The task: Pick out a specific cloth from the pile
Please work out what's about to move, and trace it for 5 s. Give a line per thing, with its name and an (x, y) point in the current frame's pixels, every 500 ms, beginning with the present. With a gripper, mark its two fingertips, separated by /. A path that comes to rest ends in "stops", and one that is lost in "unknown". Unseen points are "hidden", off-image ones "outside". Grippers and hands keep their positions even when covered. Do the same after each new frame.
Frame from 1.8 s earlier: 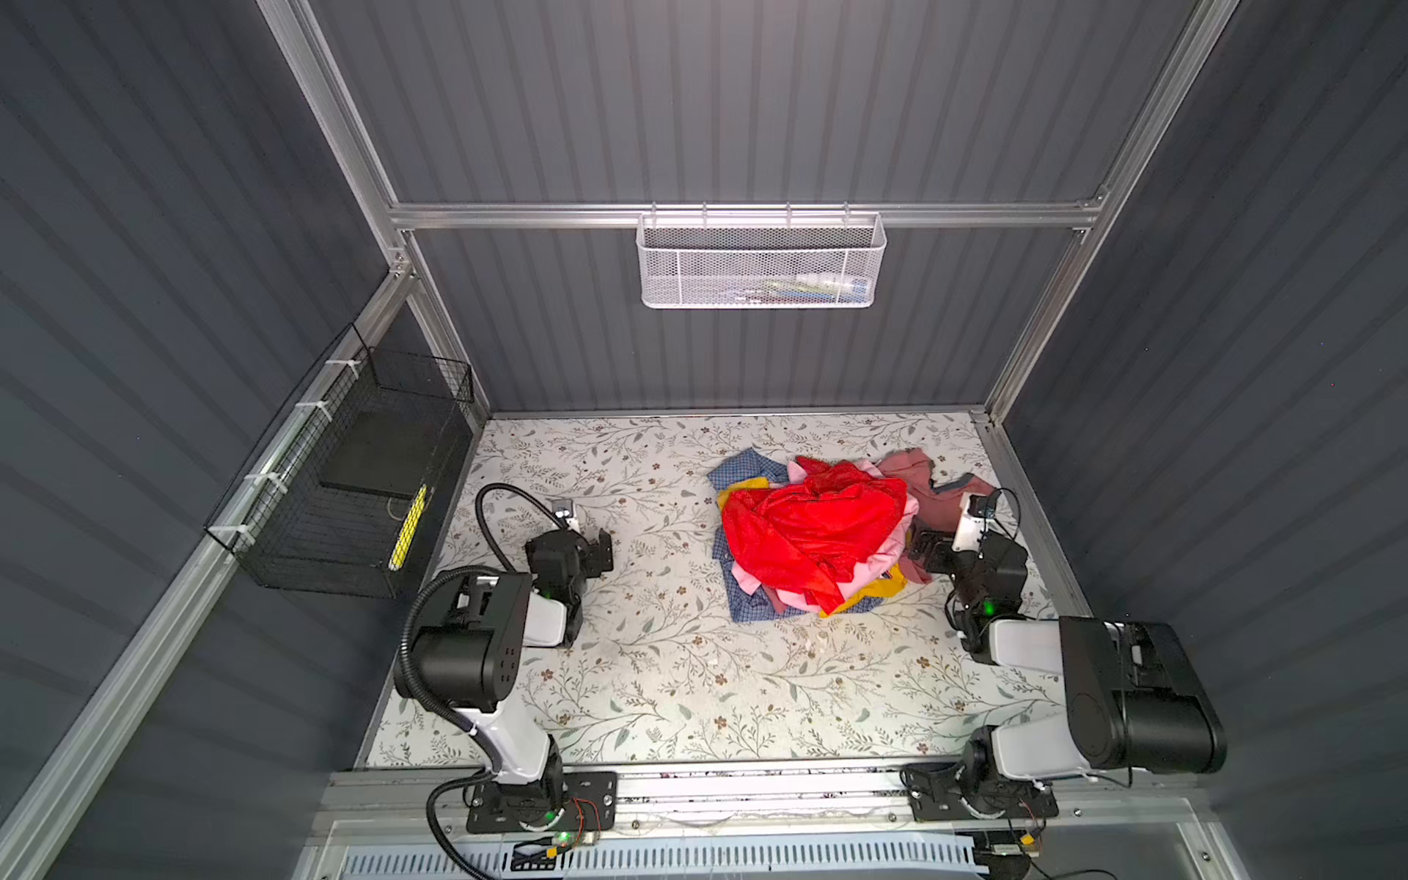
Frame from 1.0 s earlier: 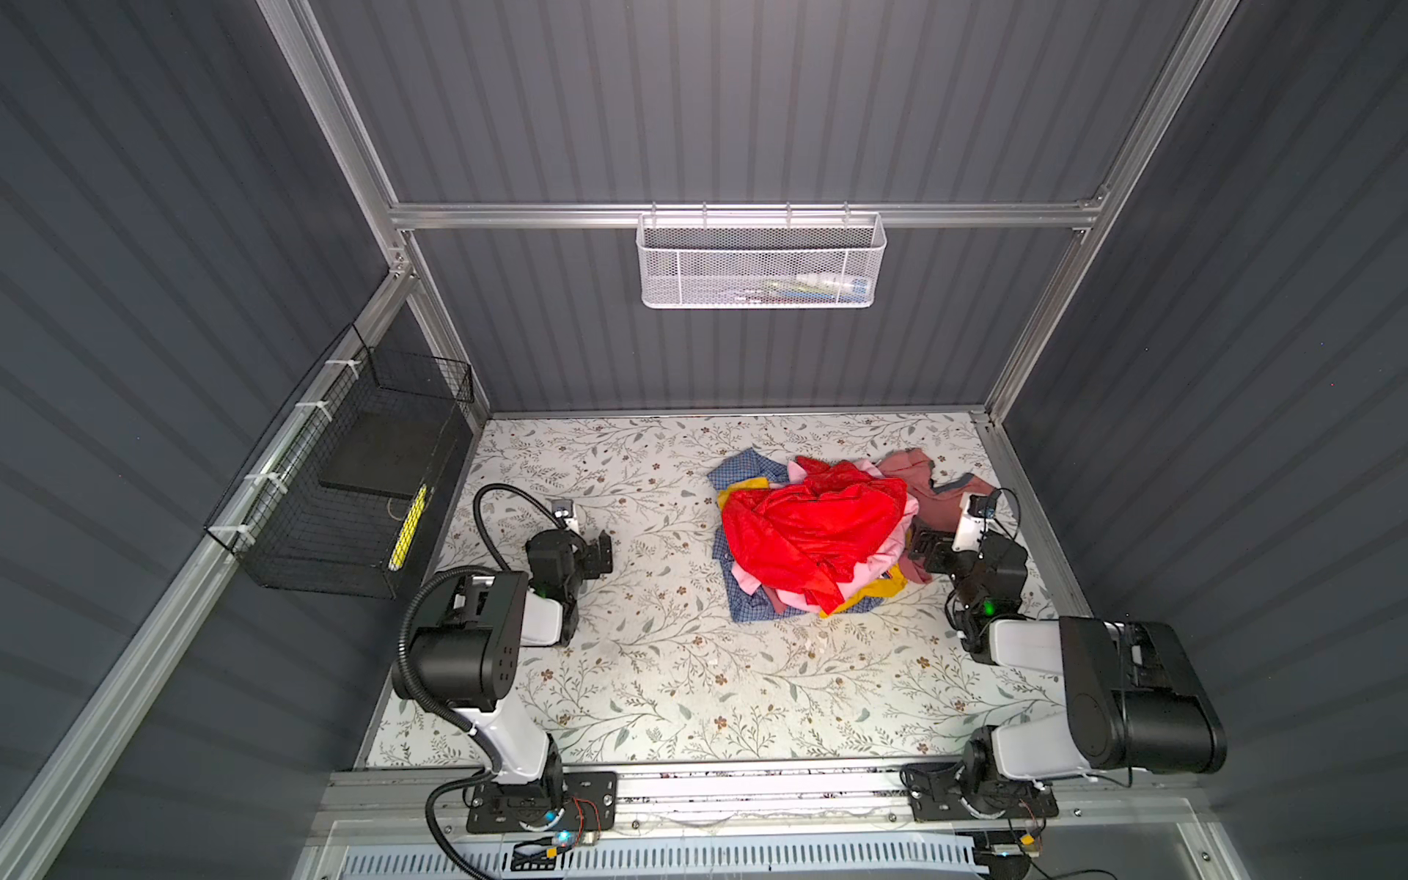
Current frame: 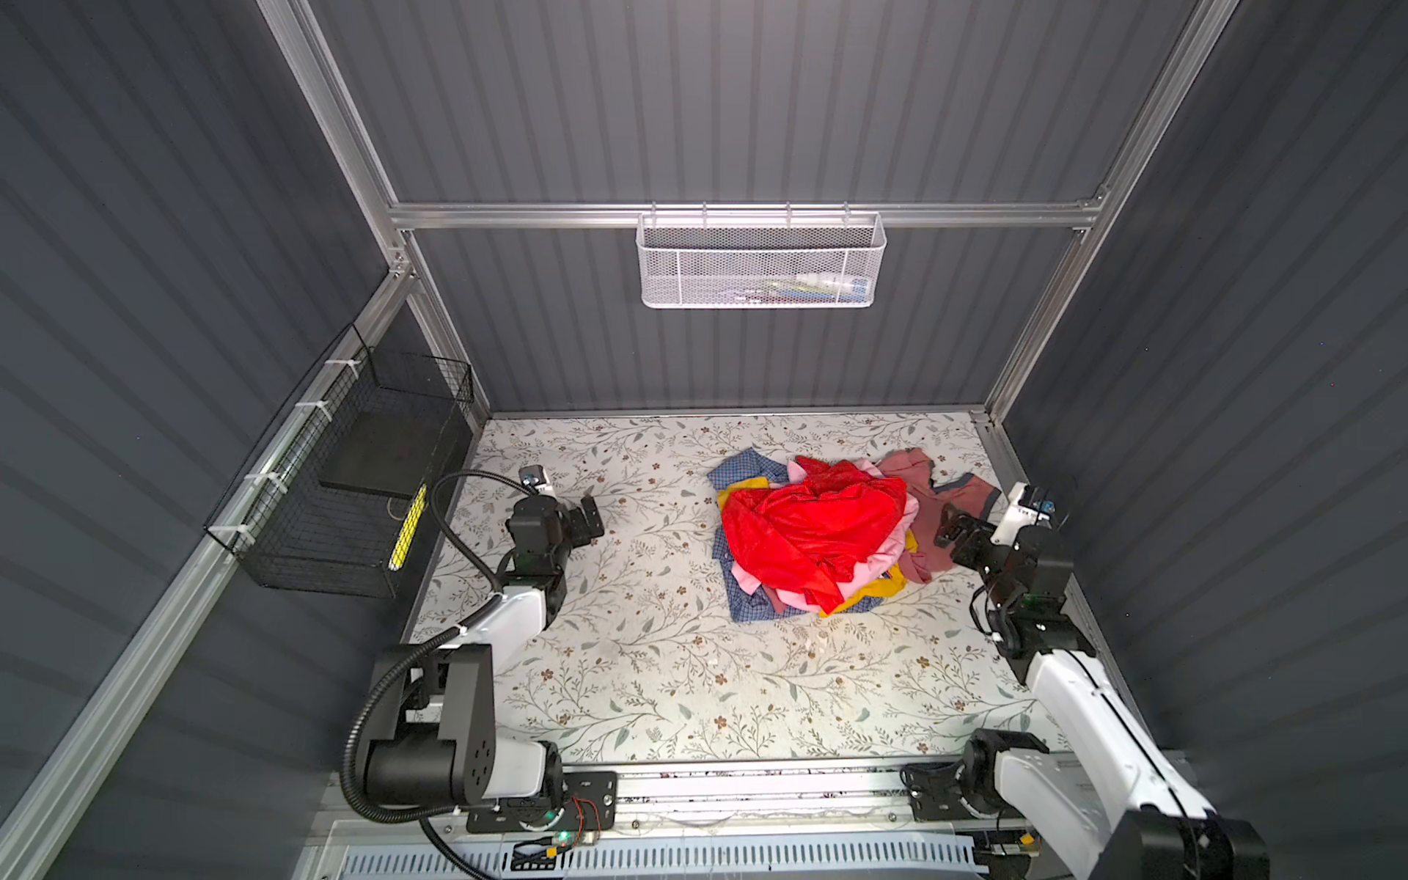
red cloth: (812, 528) (812, 528) (812, 528) (810, 526) (805, 524) (801, 524) (802, 522) (802, 519) (790, 516) (764, 525) (739, 537)
light pink cloth: (832, 543) (832, 543) (832, 543) (832, 543) (832, 542) (832, 541) (832, 541) (829, 540) (815, 542) (792, 552) (773, 562)
left gripper: (590, 495)/(574, 508) (591, 510)/(576, 523) (590, 519)/(574, 532) (591, 522)/(576, 536) (597, 525)/(581, 537) (607, 529)/(590, 539) (614, 529)/(596, 538) (619, 527)/(601, 535) (626, 527)/(608, 535) stops
right gripper: (937, 526)/(948, 504) (904, 563)/(918, 544) (884, 581)/(902, 559) (892, 570)/(907, 553) (892, 555)/(902, 545) (903, 549)/(910, 540) (918, 539)/(925, 530) (920, 525)/(927, 517) (894, 506)/(900, 497) (831, 491)/(838, 482) (767, 485)/(773, 477)

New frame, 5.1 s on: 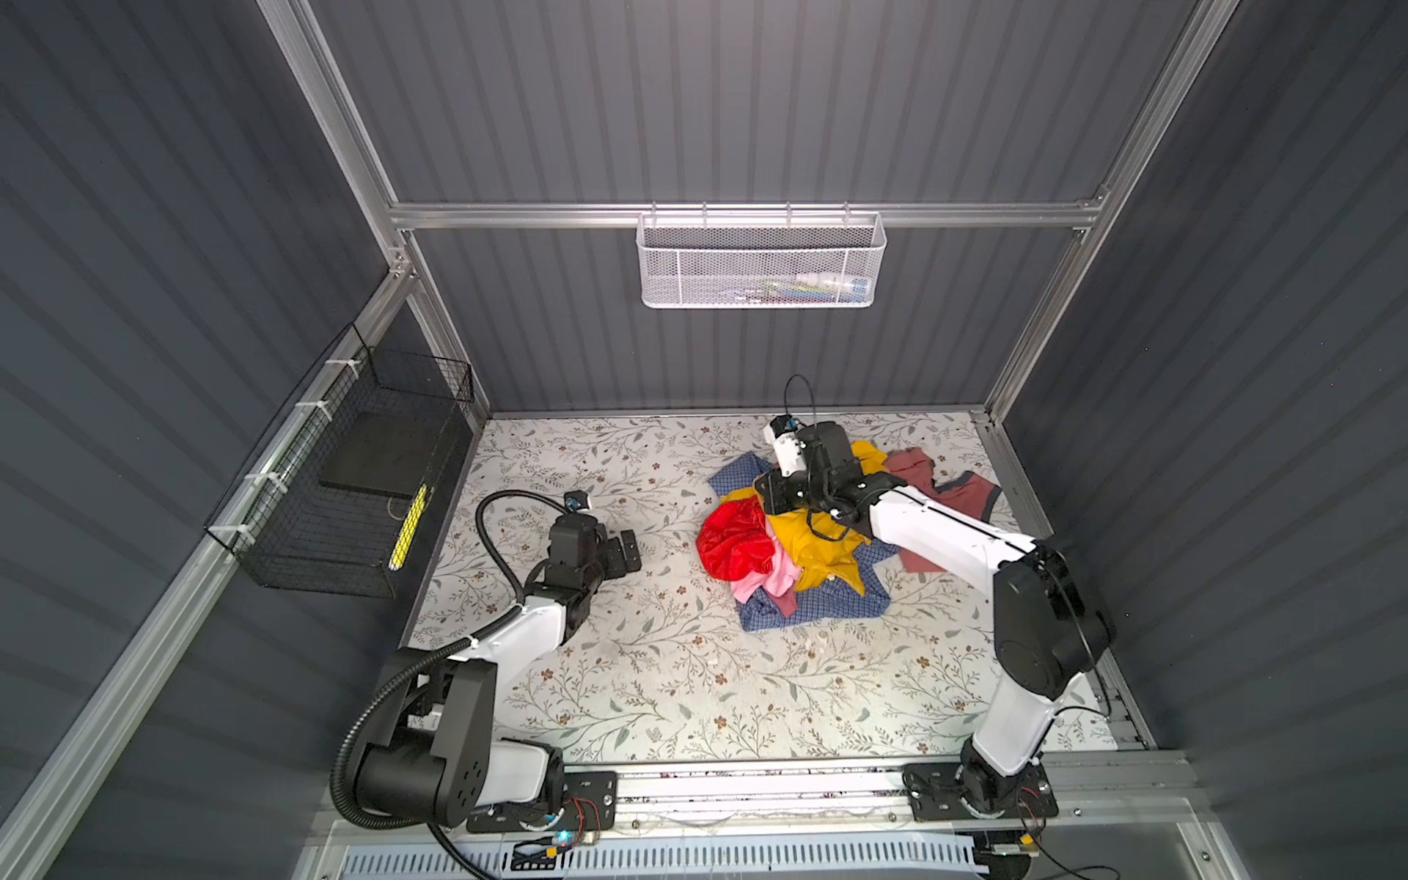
yellow shirt: (821, 524) (816, 522) (820, 526) (821, 519) (822, 513) (826, 510) (832, 507) (857, 501) (879, 482) (890, 485) (878, 498)
light pink cloth: (770, 563) (767, 566) (771, 563) (774, 561) (774, 561) (779, 557) (780, 550) (785, 528) (779, 512) (779, 508) (763, 520)
dusty rose cloth: (788, 563) (786, 565) (788, 564) (790, 563) (790, 563) (791, 562) (792, 558) (800, 542) (808, 516) (813, 501) (804, 509)
blue checked shirt: (796, 552) (796, 552) (796, 552) (796, 552) (796, 552) (796, 552) (796, 552) (797, 555) (800, 562) (810, 571) (819, 578)
right gripper: (755, 486)/(761, 477) (741, 498)/(748, 486) (747, 488)/(752, 471) (813, 520)/(816, 499) (838, 549)/(843, 526) (843, 549)/(848, 529) (859, 538)/(863, 525) (875, 524)/(880, 515) (887, 496)/(894, 488) (904, 499)/(911, 492) (891, 501)/(898, 495)

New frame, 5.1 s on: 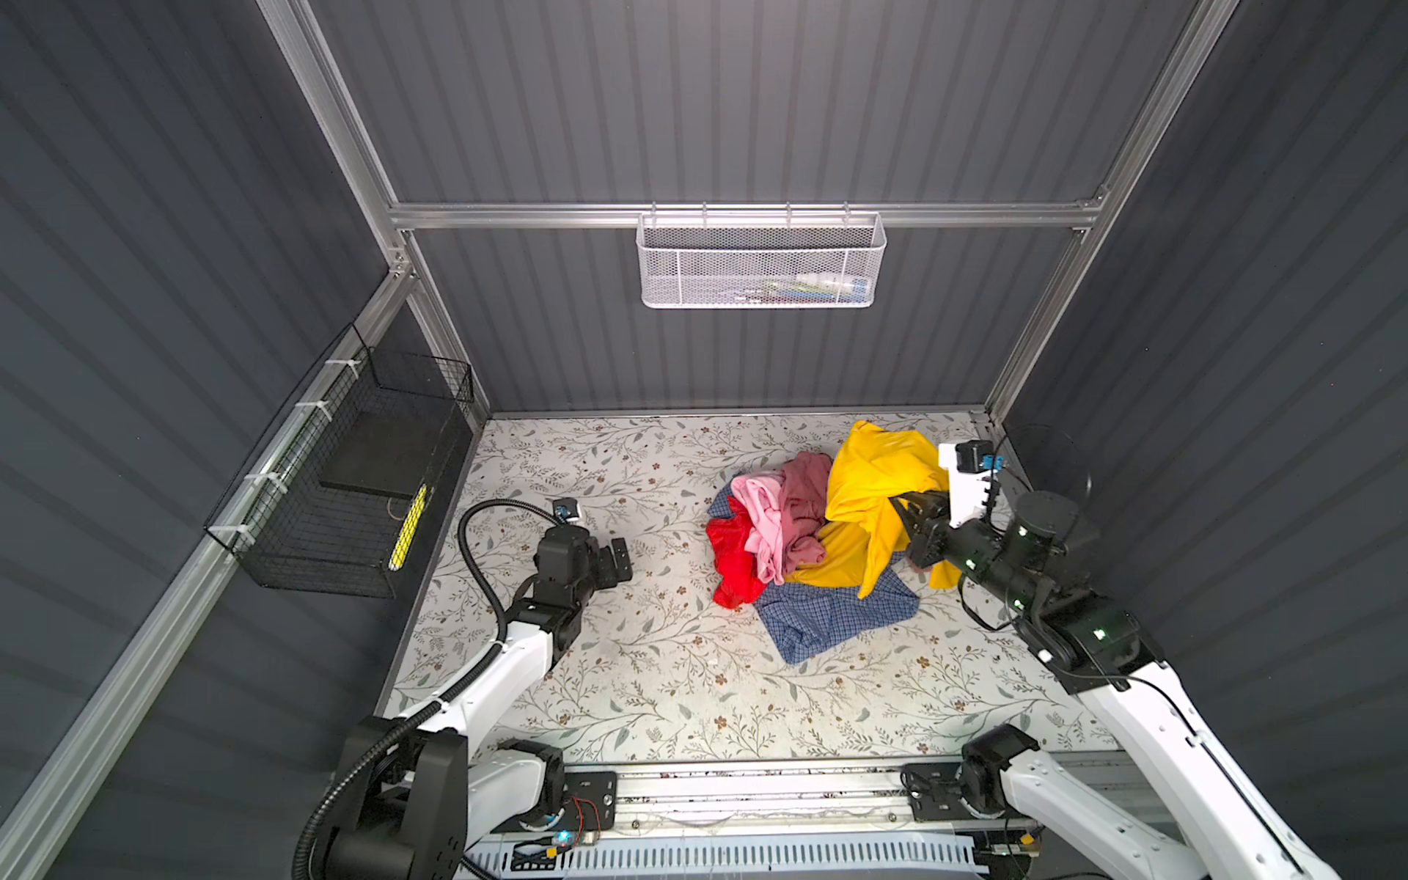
yellow shirt: (876, 499) (803, 499) (763, 497) (760, 515) (770, 511) (803, 489) (863, 486) (902, 464) (924, 470) (831, 422) (660, 429)
light pink cloth: (761, 521) (758, 541) (748, 554) (750, 563) (750, 562) (750, 557) (750, 551) (748, 530) (746, 517) (750, 510) (752, 506)
dusty rose cloth: (803, 510) (782, 545) (768, 552) (766, 557) (766, 554) (768, 545) (775, 533) (770, 504) (759, 487) stops
left gripper: (623, 539)/(605, 546) (637, 533)/(619, 540) (684, 513)/(664, 521) (724, 507)/(709, 535) (754, 509)/(740, 527) (791, 481)/(776, 497) (861, 477)/(845, 489) (911, 444)/(895, 455) (927, 450)/(912, 461) (818, 405)/(809, 422) (658, 396)/(649, 409)
right gripper: (889, 502)/(895, 495) (802, 488)/(808, 479) (748, 477)/(755, 469) (728, 497)/(735, 486) (743, 498)/(751, 484) (800, 499)/(805, 484) (874, 516)/(878, 498) (900, 543)/(909, 524) (903, 551)/(912, 531) (891, 550)/(891, 526) (887, 548)/(884, 524)

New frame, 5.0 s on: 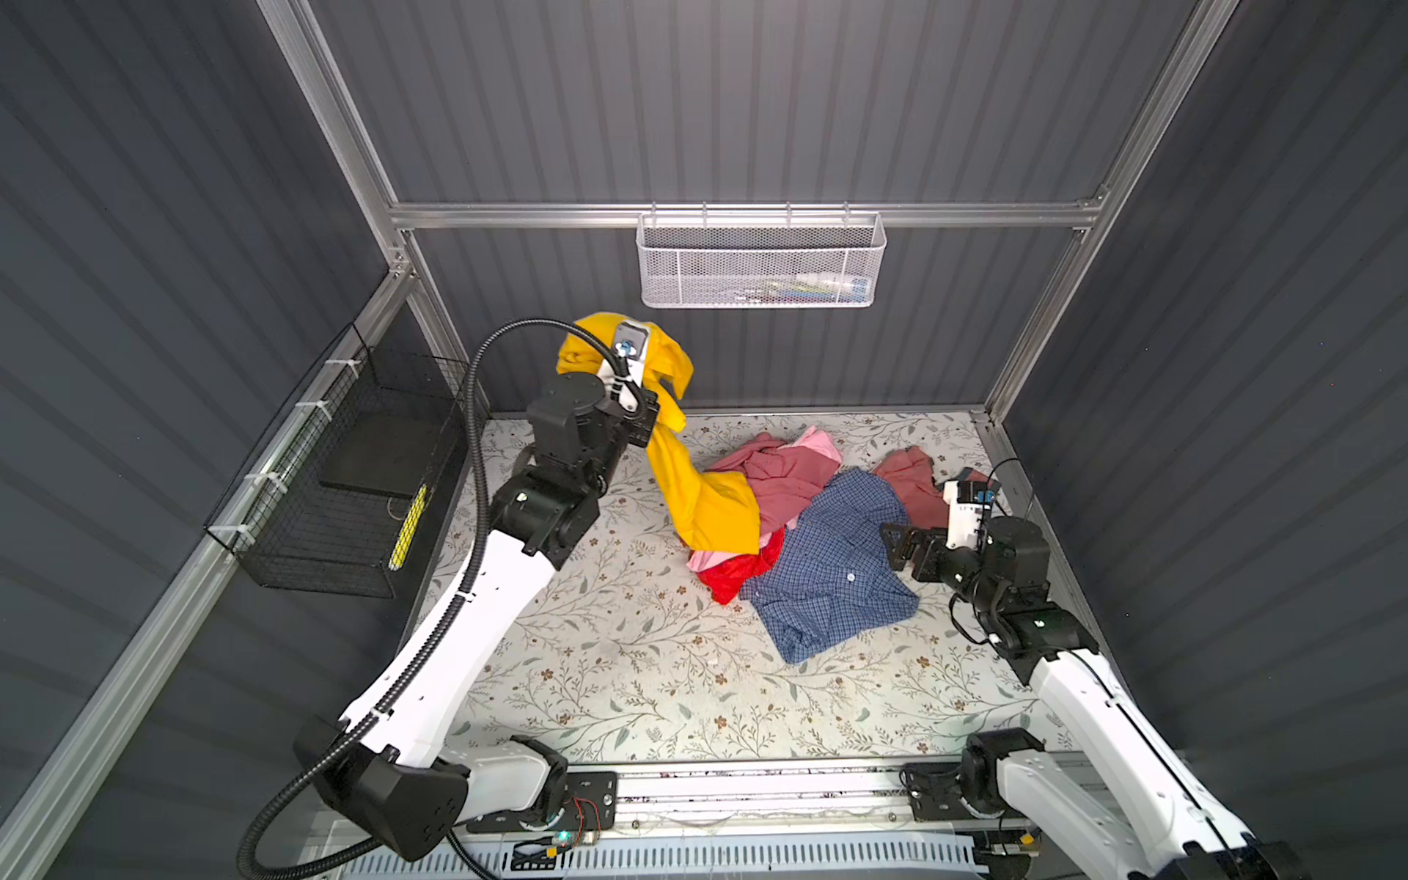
yellow shirt: (660, 429) (517, 429) (556, 486) (569, 528) (572, 548) (572, 548) (585, 526) (596, 509) (593, 494) (586, 482) (583, 480)
left gripper: (658, 396)/(649, 409) (568, 396)/(554, 405) (586, 443)/(573, 449) (586, 495)/(573, 499) (590, 543)/(576, 550) (601, 563)/(587, 572) (607, 530)/(594, 539) (613, 516)/(600, 524) (605, 500)/(592, 509) (597, 487)/(584, 495) (594, 480)/(587, 500)

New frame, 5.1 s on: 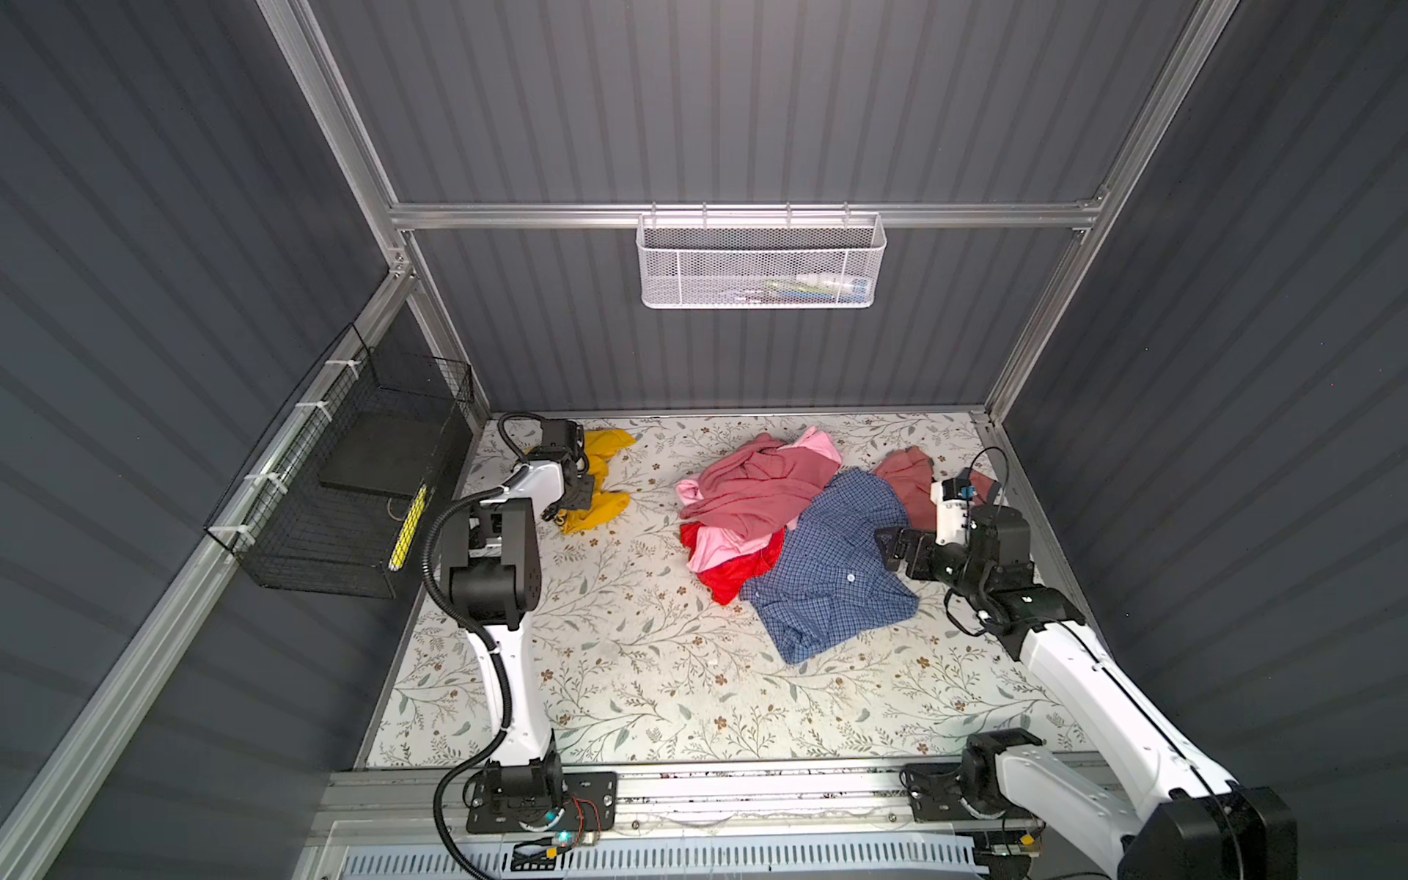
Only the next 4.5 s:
left gripper: (594, 480)/(587, 502) (591, 464)/(587, 495) (587, 461)/(588, 494) (590, 466)/(592, 498) (606, 462)/(608, 490) (610, 462)/(612, 489) (600, 469)/(599, 497) (592, 519)/(572, 526) (592, 539)/(574, 548) (599, 531)/(583, 540)
right gripper: (882, 550)/(876, 528) (883, 550)/(877, 527) (887, 548)/(883, 523) (891, 546)/(887, 521) (891, 546)/(886, 521) (889, 545)/(884, 521) (890, 545)/(887, 521) (900, 559)/(906, 537) (913, 563)/(924, 546) (916, 557)/(927, 543)

